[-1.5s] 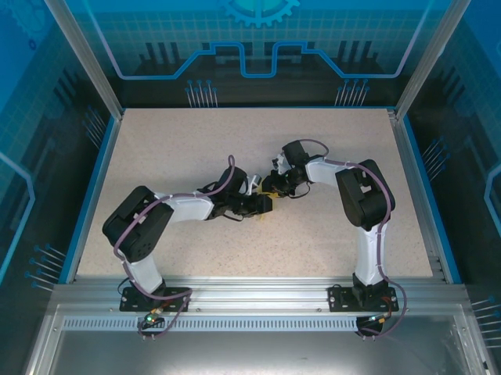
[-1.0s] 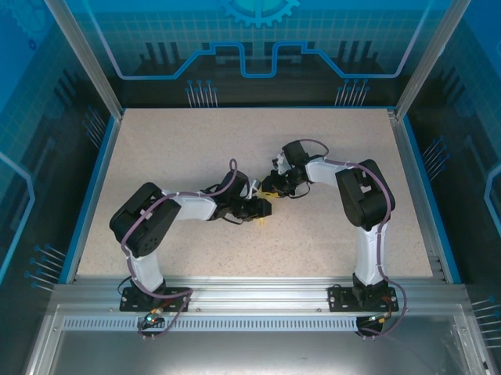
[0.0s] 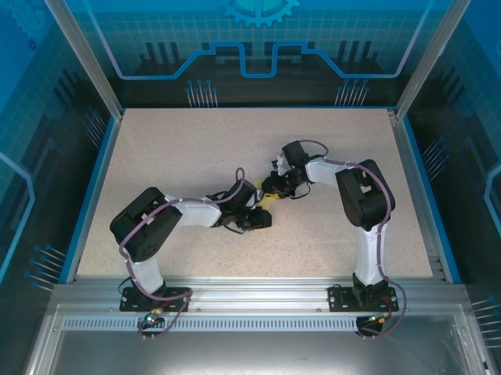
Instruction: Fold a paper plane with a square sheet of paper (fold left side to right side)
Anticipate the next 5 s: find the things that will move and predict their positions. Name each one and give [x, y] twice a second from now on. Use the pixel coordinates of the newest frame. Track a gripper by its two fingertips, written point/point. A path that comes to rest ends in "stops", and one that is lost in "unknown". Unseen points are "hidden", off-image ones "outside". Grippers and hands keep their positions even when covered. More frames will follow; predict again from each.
robot's left gripper: [265, 226]/[270, 225] [259, 232]/[265, 230] [267, 216]/[273, 214] [266, 220]/[269, 219] [266, 220]/[267, 220] [266, 220]/[267, 220] [266, 220]/[267, 220] [266, 220]/[267, 220] [267, 220]/[267, 220] [267, 220]/[267, 220] [262, 219]/[270, 216]
robot's right gripper: [263, 194]/[267, 196] [262, 194]/[267, 196] [262, 194]/[267, 196] [266, 190]/[269, 192] [269, 201]/[269, 201] [263, 208]/[264, 208] [262, 204]/[263, 204] [266, 192]/[267, 192] [268, 181]/[269, 182] [270, 167]/[271, 168] [282, 153]/[289, 155]

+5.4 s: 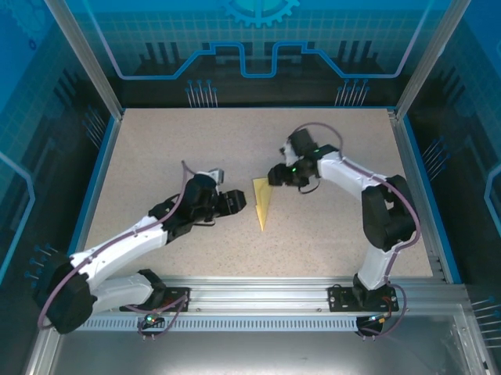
yellow paper plane: [262, 198] [268, 198] [274, 197] [279, 196] [283, 197] [286, 197] [284, 194] [279, 173] [278, 162] stops
robot's left gripper: [230, 201]/[244, 198] [205, 212]/[221, 206] [203, 213]/[220, 207] [203, 214]/[220, 207] [203, 214]/[221, 208] [203, 215]/[221, 208] [203, 215]/[221, 208] [203, 215]/[227, 208] [216, 215]/[240, 212] stops
robot's right gripper: [272, 182]/[286, 183] [267, 200]/[272, 199] [275, 186]/[275, 186] [291, 192]/[301, 193] [276, 202]/[292, 197] [282, 207]/[296, 205] [282, 210]/[289, 209] [281, 194]/[283, 193] [276, 167]/[279, 167] [277, 174]/[281, 173] [275, 171]/[286, 170]

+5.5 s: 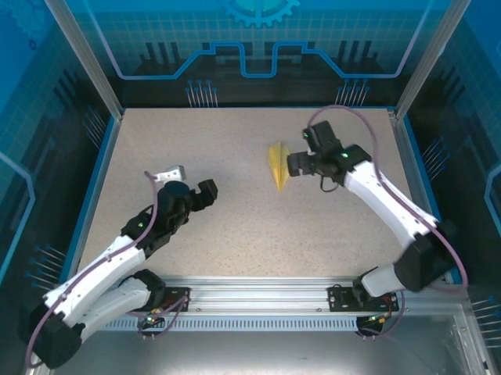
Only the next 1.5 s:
robot's left gripper: [184, 191]/[210, 183] [156, 190]/[186, 186] [158, 185]/[186, 183] [165, 180]/[191, 181]
robot's right gripper: [295, 164]/[324, 160] [340, 194]/[368, 196] [327, 177]/[354, 175] [325, 175]/[352, 172]

